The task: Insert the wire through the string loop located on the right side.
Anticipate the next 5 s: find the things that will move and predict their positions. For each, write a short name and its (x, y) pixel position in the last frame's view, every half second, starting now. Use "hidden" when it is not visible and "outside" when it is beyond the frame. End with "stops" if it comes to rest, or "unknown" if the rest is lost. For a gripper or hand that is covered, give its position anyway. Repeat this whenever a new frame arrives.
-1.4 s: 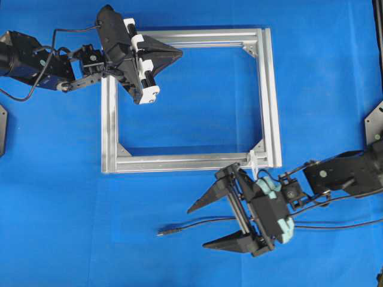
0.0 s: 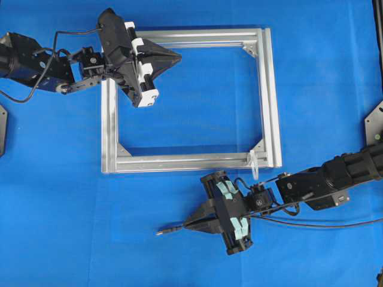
black wire with plug: (269, 220) (269, 220) (269, 220) (269, 220) (269, 220) (271, 220) (290, 209) (315, 190) (325, 177) (322, 163) (321, 160)
robot's right gripper: (187, 225) (188, 225) (190, 225) (190, 225) (190, 225) (191, 226) (231, 215) (282, 194) (303, 182) (297, 166) (296, 162)

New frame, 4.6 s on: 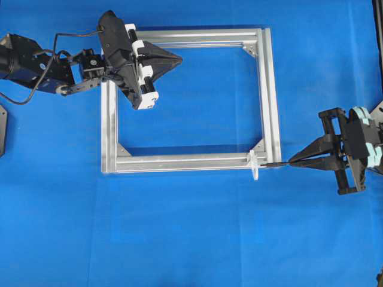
black wire with plug: (321, 160) (321, 160) (321, 160) (321, 160) (320, 160) (314, 162) (307, 166) stops
robot's left gripper: (172, 62) (172, 63) (172, 63) (173, 65) (173, 65) (173, 65) (173, 67) (179, 110) (174, 173) (201, 174) (237, 166)
robot's right gripper: (296, 162) (296, 162) (296, 162) (296, 161) (296, 161) (278, 163) (264, 164) stops

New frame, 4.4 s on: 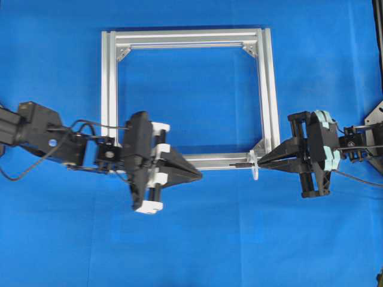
black wire with plug: (307, 166) (307, 166) (307, 166) (307, 166) (307, 166) (307, 166) (307, 166) (307, 166) (305, 166) (301, 167) (281, 169)
robot's left gripper: (192, 174) (236, 166) (236, 167) (233, 169) (234, 170) (235, 169) (236, 169) (237, 165) (237, 166) (235, 166) (189, 160)

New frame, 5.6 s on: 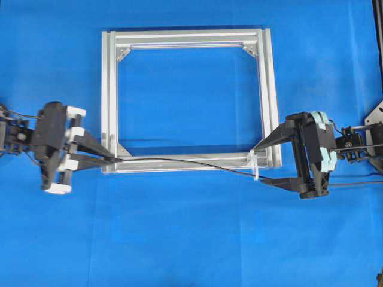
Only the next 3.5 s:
black wire with plug: (242, 173) (242, 170) (242, 167) stops
robot's left gripper: (103, 157) (77, 151) (78, 152) (78, 150) (72, 144) (66, 139) stops
robot's right gripper: (262, 164) (261, 165) (260, 165) (260, 165) (266, 156) stops

